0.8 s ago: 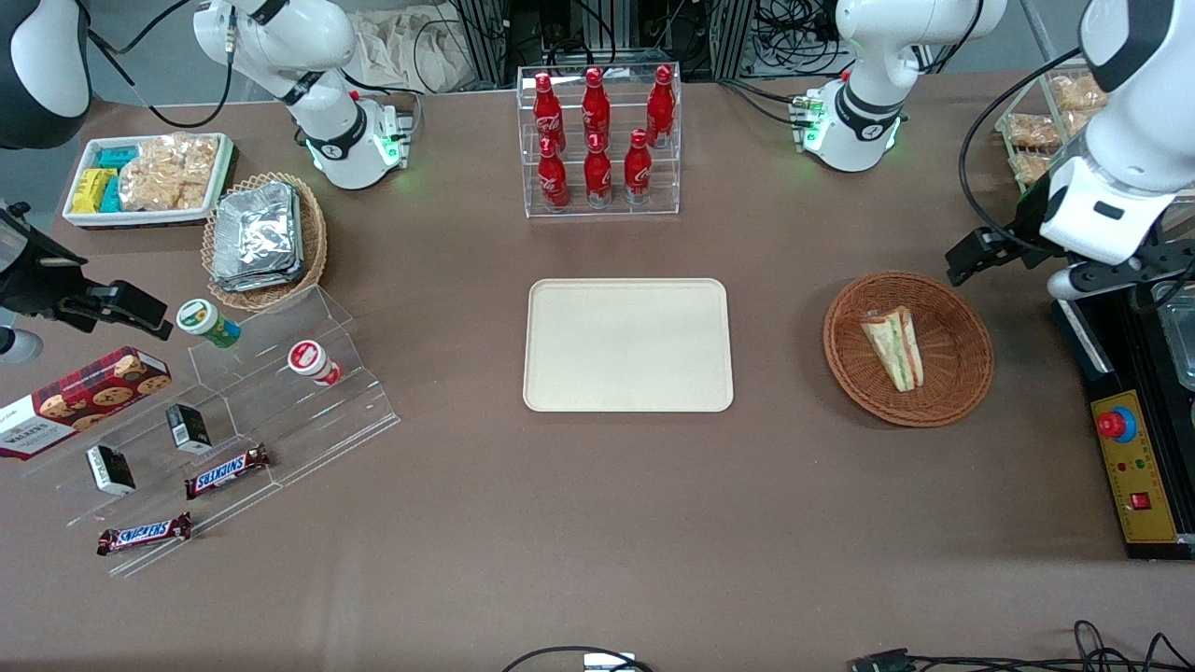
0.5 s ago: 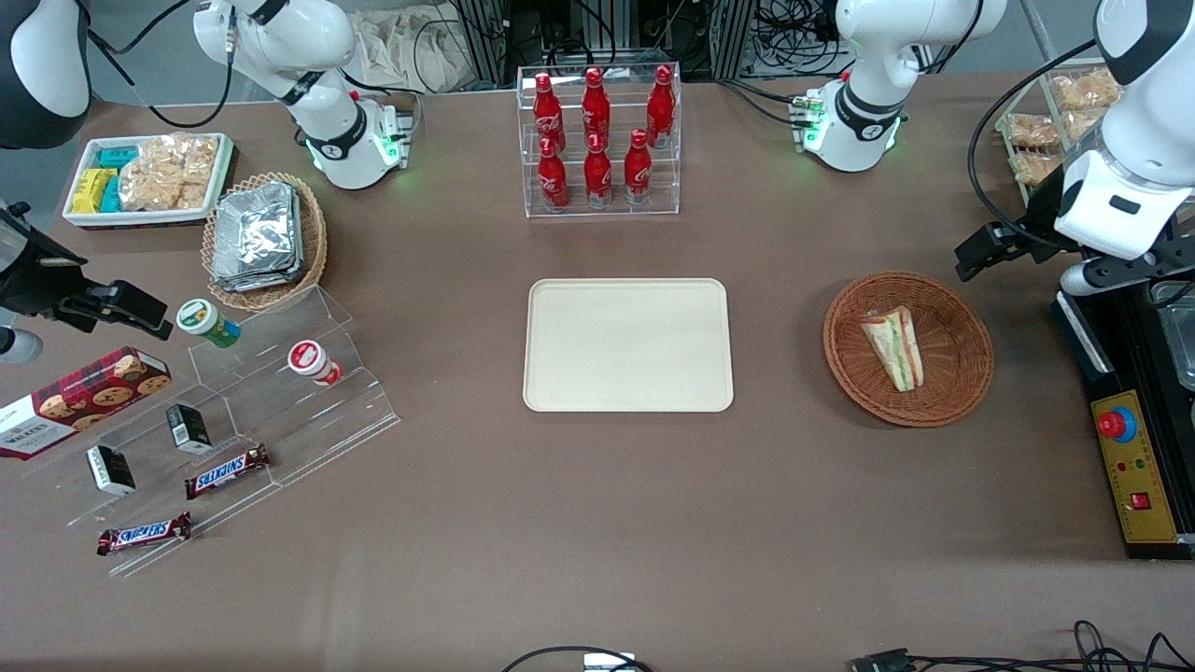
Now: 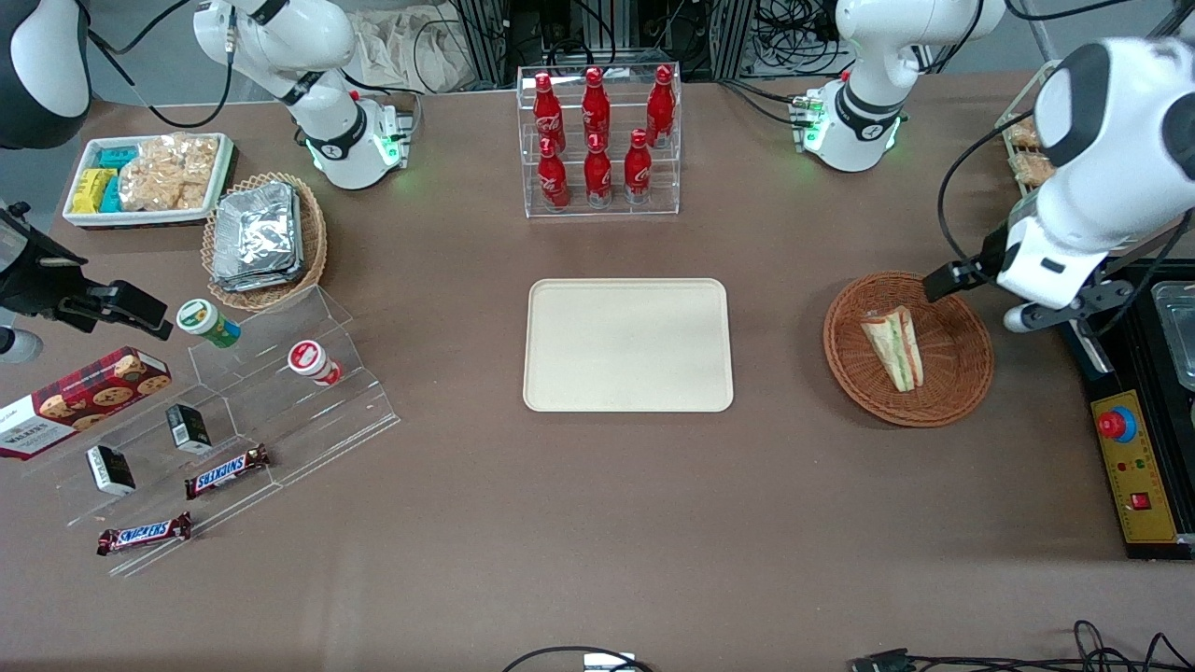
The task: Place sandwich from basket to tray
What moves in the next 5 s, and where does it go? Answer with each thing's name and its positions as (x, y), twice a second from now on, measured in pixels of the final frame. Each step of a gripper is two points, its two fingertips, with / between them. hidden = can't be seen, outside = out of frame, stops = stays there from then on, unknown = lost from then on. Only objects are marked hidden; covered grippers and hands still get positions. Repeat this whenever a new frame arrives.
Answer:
wrapped triangular sandwich: (894, 347) (894, 347) (894, 347) (894, 347) (919, 318) (946, 288) (843, 282) (732, 327) (708, 360) stops
gripper: (932, 295)/(992, 278) (887, 342)/(935, 327) (870, 349)/(915, 336) (877, 344)/(900, 337) (902, 319)/(916, 314) (978, 256)/(991, 254) (827, 250)/(839, 249) (714, 304)/(724, 304) (703, 346)/(712, 346) (701, 351)/(709, 351) (688, 351)/(725, 351)

